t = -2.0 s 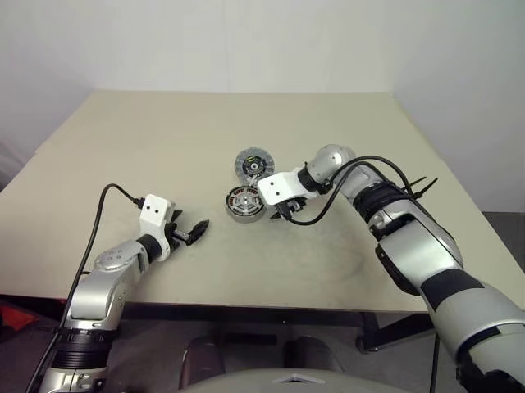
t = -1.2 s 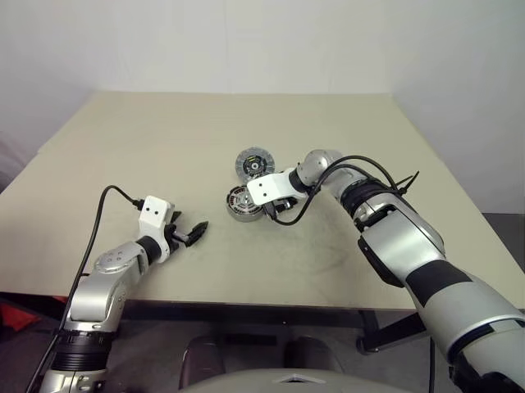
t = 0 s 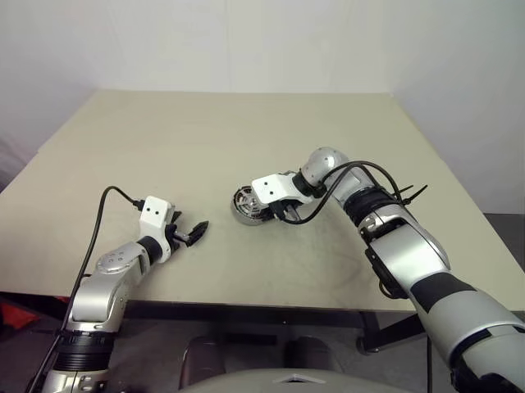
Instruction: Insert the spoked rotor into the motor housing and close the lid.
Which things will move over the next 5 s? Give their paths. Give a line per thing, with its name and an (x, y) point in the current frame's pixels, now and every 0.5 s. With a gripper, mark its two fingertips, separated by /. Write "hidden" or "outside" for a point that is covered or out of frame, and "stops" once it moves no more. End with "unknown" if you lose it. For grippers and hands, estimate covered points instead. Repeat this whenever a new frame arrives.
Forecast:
gray hinged housing lid: (286, 190) (284, 191) (285, 190) (286, 190) (288, 190) (287, 192) (285, 191) (265, 191) (254, 200) stops
left gripper: (181, 211)/(208, 221) (181, 213)/(208, 223) (184, 213)/(210, 223) (188, 209)/(214, 219) (189, 207)/(214, 219) (175, 209)/(201, 219) (176, 208)/(202, 218) (173, 207)/(199, 217) (168, 206)/(195, 216) (167, 203)/(194, 213) (170, 202)/(197, 212)
right gripper: (250, 196)/(255, 219) (248, 201)/(253, 225) (226, 159)/(226, 179) (294, 180)/(293, 187) (300, 183)/(299, 186) (296, 173)/(295, 176) (299, 188)/(297, 192) (261, 186)/(259, 190) (248, 196)/(246, 199) (244, 198)/(243, 201) (249, 187)/(235, 203)

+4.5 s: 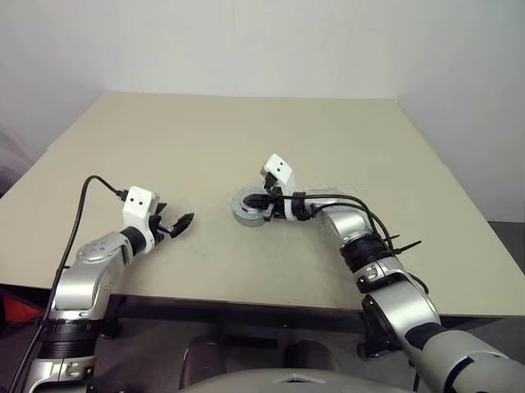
left gripper: (167, 203)/(194, 213) (170, 202)/(197, 212) (170, 201)/(197, 213) (170, 201)/(196, 213) (170, 202)/(196, 213) (170, 203)/(196, 214) (170, 203)/(196, 214) (172, 203)/(198, 213) (185, 198)/(211, 205) (213, 191)/(234, 194) (231, 200)/(241, 199)
right gripper: (244, 198)/(243, 201) (249, 187)/(235, 203) (252, 188)/(237, 208) (250, 187)/(238, 206) (249, 186)/(237, 204) (248, 187)/(237, 207) (245, 191)/(235, 212) stops

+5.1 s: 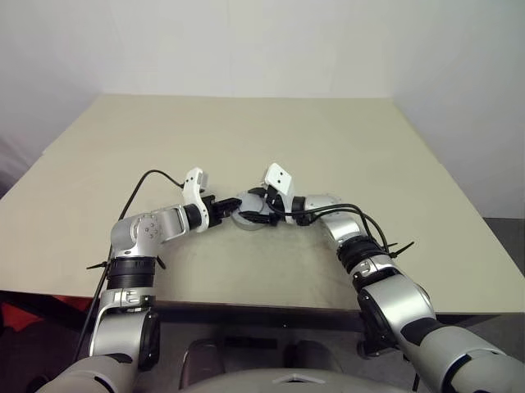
round gray motor housing: (250, 211) (253, 211) (256, 215) (260, 215) (262, 215) (259, 216) (254, 217) (249, 217) (243, 218) (242, 212) (237, 183)
gray hinged housing lid: (250, 207) (253, 207) (256, 210) (260, 210) (262, 210) (259, 211) (254, 212) (249, 213) (243, 213) (241, 207) (237, 178)
left gripper: (235, 202)/(242, 201) (237, 201)/(244, 201) (241, 200)/(249, 200) (243, 202)/(250, 202) (245, 204)/(252, 204) (243, 205)/(249, 205) (238, 206)/(245, 205) (234, 206)/(241, 203) (231, 204)/(238, 202) (226, 197)/(232, 194) (202, 176)/(206, 171)
right gripper: (247, 191)/(238, 213) (252, 188)/(240, 214) (244, 183)/(233, 207) (258, 170)/(242, 180) (276, 202)/(273, 201) (273, 209)/(270, 206) (261, 214)/(257, 207) (250, 218)/(245, 206) (244, 221)/(239, 208) (244, 215)/(239, 202) (241, 185)/(237, 170)

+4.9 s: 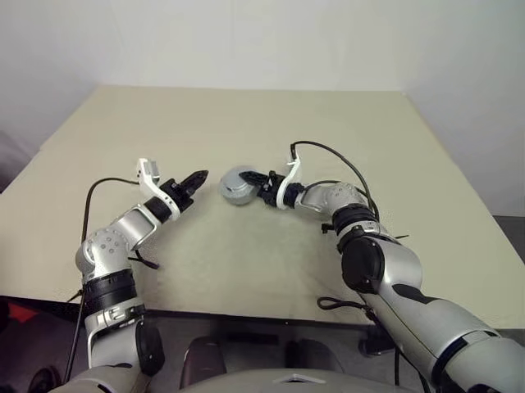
round gray motor housing: (240, 187) (228, 167) (224, 158) (222, 156) (221, 155) (220, 154) (217, 163) (153, 179) (138, 198) (140, 200) (150, 205)
gray hinged housing lid: (240, 182) (227, 162) (223, 153) (221, 151) (220, 150) (219, 150) (217, 159) (152, 174) (136, 193) (139, 196) (149, 200)
left gripper: (205, 175)/(208, 170) (192, 179)/(195, 174) (201, 178)/(200, 162) (208, 172)/(205, 152) (211, 168)/(209, 147) (213, 165)/(212, 143) (212, 172)/(212, 153) (151, 184)/(145, 169) (135, 203)/(130, 188) (141, 211)/(131, 184) (167, 222)/(163, 200)
right gripper: (243, 188)/(239, 174) (233, 169)/(228, 154) (229, 160)/(224, 144) (228, 158)/(222, 142) (227, 158)/(221, 141) (226, 157)/(220, 140) (230, 160)/(219, 139) (248, 161)/(234, 145) (246, 163)/(231, 147) (246, 166)/(231, 149) (248, 170)/(235, 156)

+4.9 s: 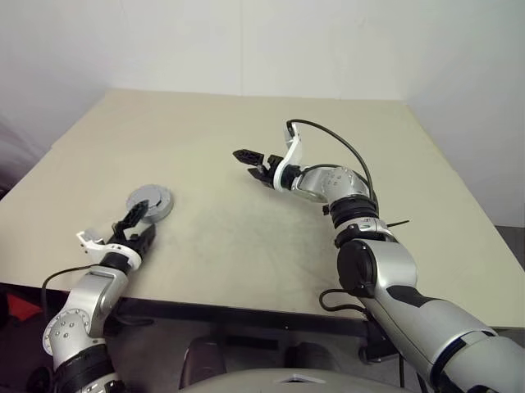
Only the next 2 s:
left gripper: (154, 224)/(148, 200) (220, 213)/(222, 202) (244, 212)/(253, 210) (232, 200)/(250, 202) (225, 194)/(247, 197)
right gripper: (247, 170)/(232, 153) (253, 173)/(244, 167) (279, 178)/(264, 188) (291, 194)/(280, 211) (294, 201)/(285, 219)

